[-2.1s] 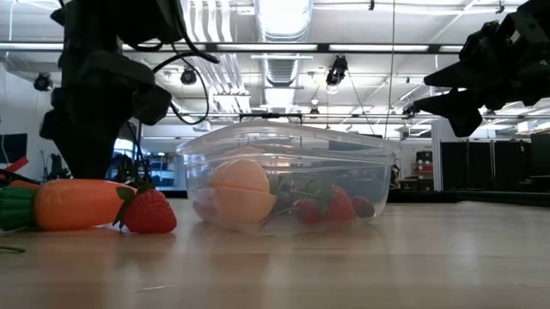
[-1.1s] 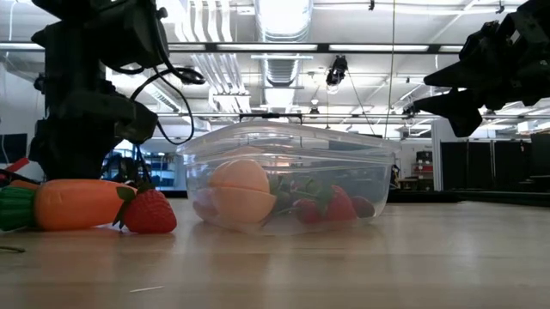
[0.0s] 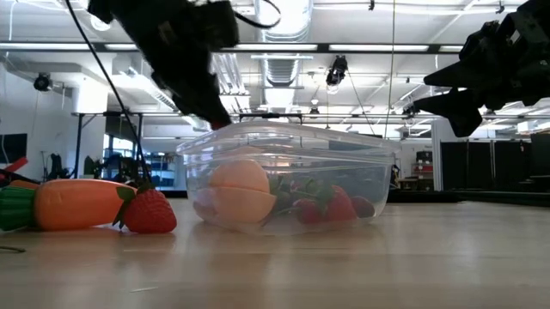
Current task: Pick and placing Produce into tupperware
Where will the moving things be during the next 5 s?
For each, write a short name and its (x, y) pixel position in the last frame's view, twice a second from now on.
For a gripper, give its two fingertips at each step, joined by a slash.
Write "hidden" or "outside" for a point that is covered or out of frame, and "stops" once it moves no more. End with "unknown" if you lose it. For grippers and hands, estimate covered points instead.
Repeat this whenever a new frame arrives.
clear plastic container: (288, 178) (288, 178) (216, 181) (236, 181) (256, 181) stops
orange toy carrot: (65, 205) (65, 205) (65, 205) (65, 205) (65, 205) (65, 205) (65, 205) (64, 205) (62, 205) (64, 205) (71, 195)
toy peach: (242, 191) (242, 191) (200, 191) (234, 190) (268, 190) (275, 190) stops
robot's left gripper: (230, 115)/(229, 110) (255, 140)/(256, 129) (184, 112)/(175, 96) (154, 126)/(154, 120) (166, 164)/(159, 153) (103, 124)/(80, 97) (94, 153)/(62, 131) (104, 170)/(78, 151) (102, 184)/(78, 170) (83, 191)/(58, 179) (84, 217)/(59, 215)

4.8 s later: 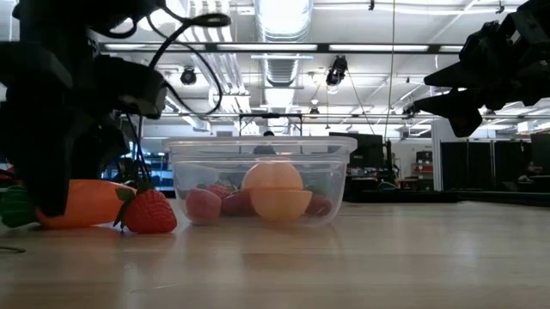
orange toy carrot: (67, 204) (76, 182) (168, 112) (261, 95) (277, 171) (290, 182) stops
red toy cherry: hidden (40, 210) (40, 210) (40, 210) (40, 210) (40, 210) (40, 210) (40, 210) (40, 210) (46, 210) (156, 144)
robot's left gripper: (88, 206)/(64, 200) (88, 203)/(69, 199) (184, 87)/(172, 77) (274, 60)/(269, 39) (260, 90)/(261, 54) (108, 126)/(88, 114) (76, 170)/(28, 163) (67, 196)/(14, 197) (64, 209)/(28, 211) (59, 216)/(37, 218) (151, 135)/(145, 135)

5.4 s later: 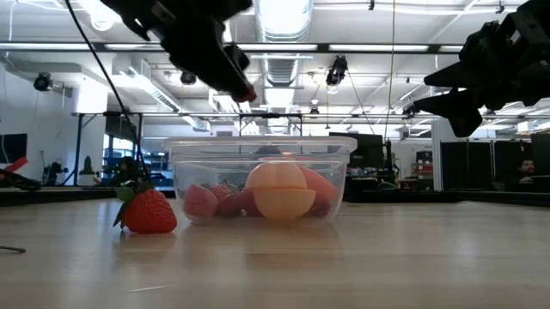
red toy strawberry: (147, 210) (147, 210) (147, 210) (147, 210) (147, 210) (143, 210) (133, 187) (182, 128) (222, 145) (225, 176) (225, 176)
red toy cherry: (243, 92) (245, 175) (233, 183) stops
robot's left gripper: (252, 83)/(248, 79) (242, 111)/(231, 100) (128, 74)/(69, 39) (144, 145)/(95, 134) (163, 173)/(122, 173) (169, 197)/(139, 203) (164, 194)/(147, 197) (182, 78)/(171, 70) (237, 99)/(234, 88) (135, 87)/(103, 55) outside

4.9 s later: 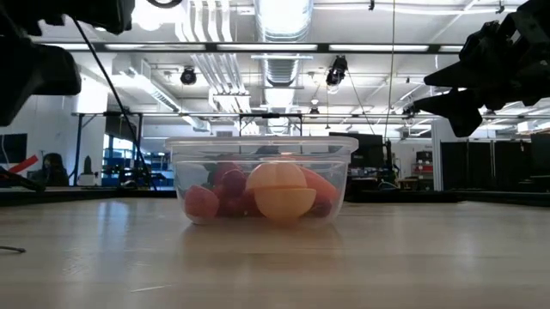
red toy cherry: hidden hidden hidden hidden hidden hidden hidden (127, 98) (223, 87) hidden hidden
robot's left gripper: outside (14, 153)/outside outside outside outside outside outside (148, 57)/(142, 45) (237, 95)/(241, 86) (158, 48)/outside outside

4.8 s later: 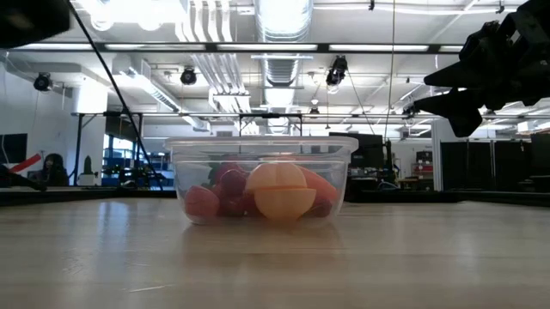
robot's left gripper: outside outside outside outside outside outside outside (160, 86)/(149, 81) (283, 110)/(289, 104) (275, 61)/(285, 31) outside

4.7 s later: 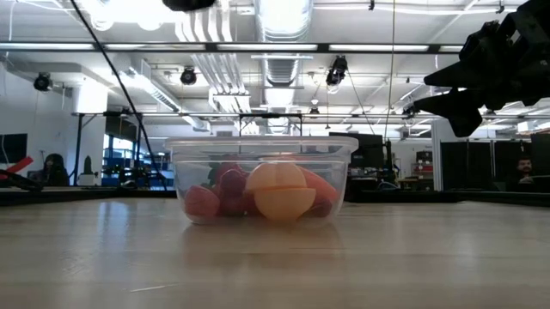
robot's left gripper: outside outside outside (163, 5)/outside (141, 27)/(133, 3) (136, 72)/(132, 52) (138, 94)/(137, 78) (139, 99)/(138, 84) (140, 106)/(139, 92) (141, 113)/(140, 100) (141, 118)/(140, 106)

